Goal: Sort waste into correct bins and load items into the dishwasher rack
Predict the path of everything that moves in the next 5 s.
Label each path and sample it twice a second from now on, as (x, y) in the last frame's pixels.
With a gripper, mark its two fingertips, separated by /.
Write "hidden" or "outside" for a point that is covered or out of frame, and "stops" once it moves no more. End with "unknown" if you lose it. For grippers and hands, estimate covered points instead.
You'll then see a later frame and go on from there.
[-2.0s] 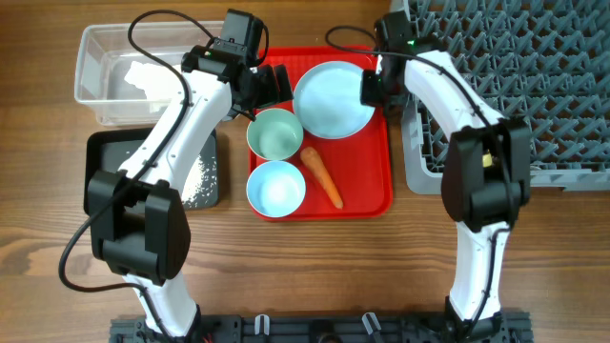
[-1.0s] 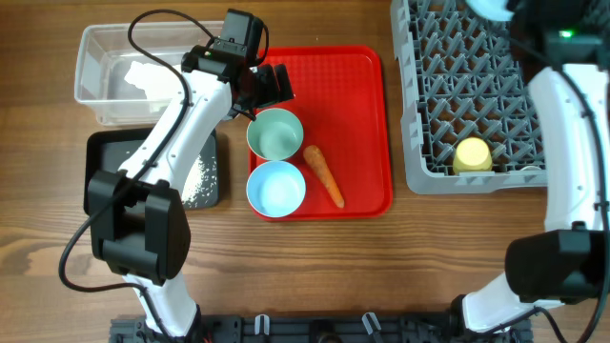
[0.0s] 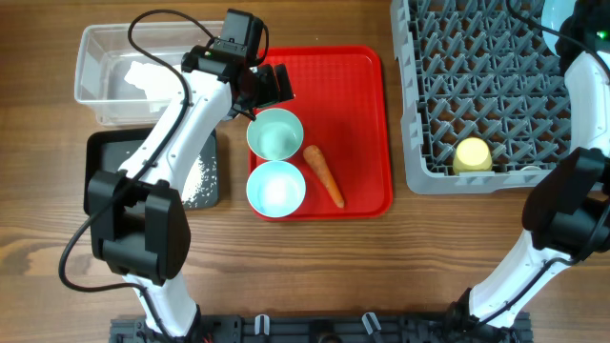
light blue plate: (560, 21) (555, 25) (559, 33) (563, 42) stops
green bowl: (274, 134) (274, 134) (274, 134) (274, 134) (274, 134) (274, 134) (274, 134) (274, 134) (275, 133) (277, 125) (318, 82)
robot's left gripper: (243, 105)/(286, 91) (243, 105)/(286, 91) (243, 105)/(286, 91) (243, 105)/(286, 91) (243, 104)/(286, 91) (243, 104)/(286, 91) (242, 96)/(285, 82) (140, 93)/(179, 62) (128, 95)/(166, 62) stops
robot's right gripper: outside outside (595, 14)/outside (572, 15)/outside (530, 55)/(570, 88) (518, 67)/(555, 103) (407, 60)/(457, 72) (327, 102)/(373, 97) (291, 126)/(316, 127) (301, 126)/(301, 126) (355, 77)/(355, 77)

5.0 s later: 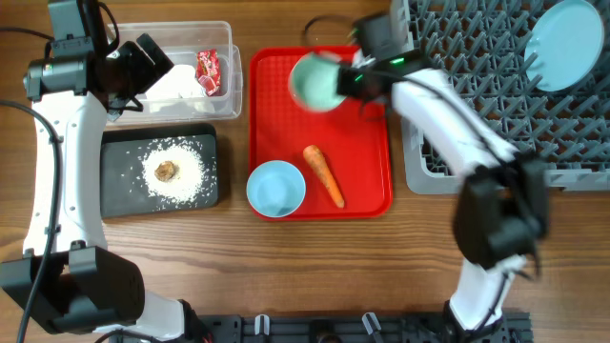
green bowl: (318, 82) hidden (496, 8) (501, 19) (490, 25) (476, 26) (454, 47) stops
robot's right gripper: (355, 77)/(355, 77) outside outside (515, 4)/(516, 3) (504, 9)/(504, 9) (479, 11)/(484, 8) (448, 19)/outside (433, 12)/outside (366, 74)/(404, 49) (290, 152)/(311, 143) (291, 180)/(304, 178)

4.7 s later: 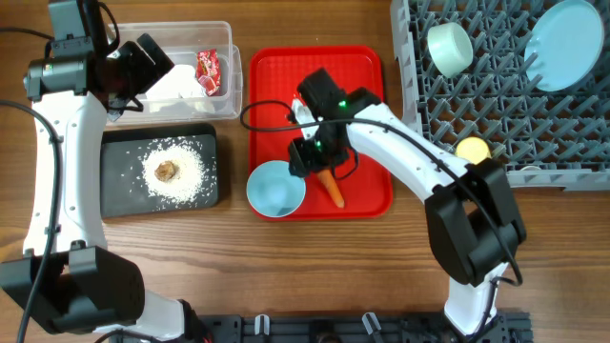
light blue bowl: (275, 189) (277, 186) (279, 184) (282, 174) hidden hidden (545, 20) (538, 32) (535, 38) (521, 50) (509, 62)
robot's right gripper: (292, 174)/(311, 169) (293, 182)/(307, 181) (302, 187)/(306, 187) (311, 172)/(312, 172) (495, 40)/(496, 40) (583, 6)/(584, 6) (555, 14)/(555, 13) (562, 12)/(562, 11) (549, 23)/(550, 23) (496, 26)/(515, 10) (491, 8)/outside

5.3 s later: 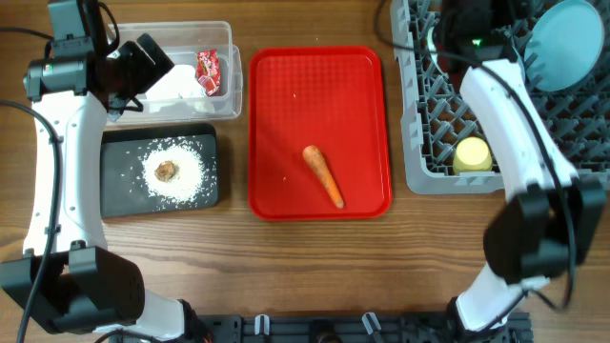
carrot: (323, 175) (323, 175) (323, 175) (323, 175) (323, 175) (321, 177) (311, 177) (281, 163) (208, 155) (182, 170) (176, 167)
clear plastic bin: (155, 71) (155, 71) (155, 71) (155, 71) (155, 71) (155, 71) (155, 71) (155, 71) (155, 71) (146, 81) (146, 79)
robot's left gripper: (128, 95)/(166, 62) (128, 94)/(166, 62) (146, 93)/(181, 59) (271, 140)/(313, 127) (302, 166)/(346, 163) (308, 175)/(328, 175) (306, 176)/(315, 176) (277, 163)/(282, 162) (204, 156)/(210, 156) (174, 167)/(180, 165) (174, 175)/(180, 172)
robot's right gripper: outside (328, 88)/(361, 65) (441, 45)/(492, 39) (493, 49)/(541, 67) (489, 53)/(536, 71) (488, 57)/(535, 75) stops

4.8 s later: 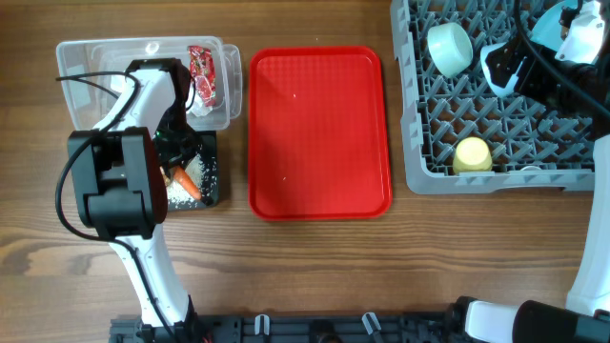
carrot: (177, 173) (174, 156) (166, 147) (161, 153) (169, 163) stops
clear plastic bin: (144, 83) (150, 74) (153, 69) stops
brown food scrap: (163, 176) (163, 177) (162, 179) (161, 180) (162, 188) (164, 199) (165, 199) (165, 199) hidden hidden hidden
robot's left gripper: (174, 175)/(179, 173) (173, 172)/(179, 169) (163, 143)/(169, 140) (153, 151)/(158, 146) (162, 168)/(164, 161) (162, 175)/(166, 157) (139, 170)/(152, 130) (221, 110)/(272, 106) (250, 95)/(299, 108) stops
robot's right gripper: (488, 58)/(534, 77) (488, 58)/(534, 77) (488, 58)/(534, 77) (488, 58)/(534, 77) (488, 58)/(535, 77) (488, 58)/(535, 77) (488, 58)/(535, 76) (428, 74)/(478, 64) (450, 60)/(507, 55) (483, 61)/(545, 74) (458, 133)/(509, 139)

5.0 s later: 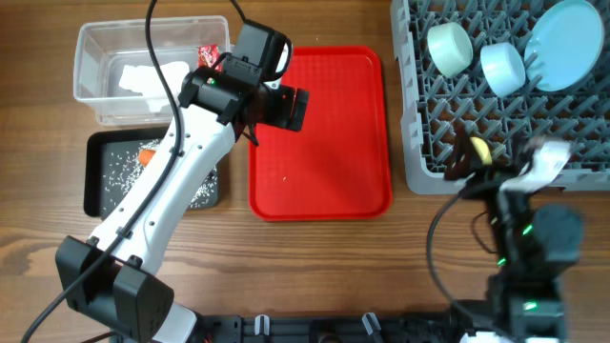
robot's left gripper: (249, 95)/(298, 108) (249, 94)/(298, 108) (249, 95)/(298, 108) (249, 95)/(298, 108) (241, 96)/(290, 110) (201, 87)/(250, 100) (175, 164)/(225, 177) (167, 175)/(218, 185) stops
robot's right gripper: (458, 133)/(509, 139) (431, 172)/(477, 172) (427, 177)/(478, 173) stops

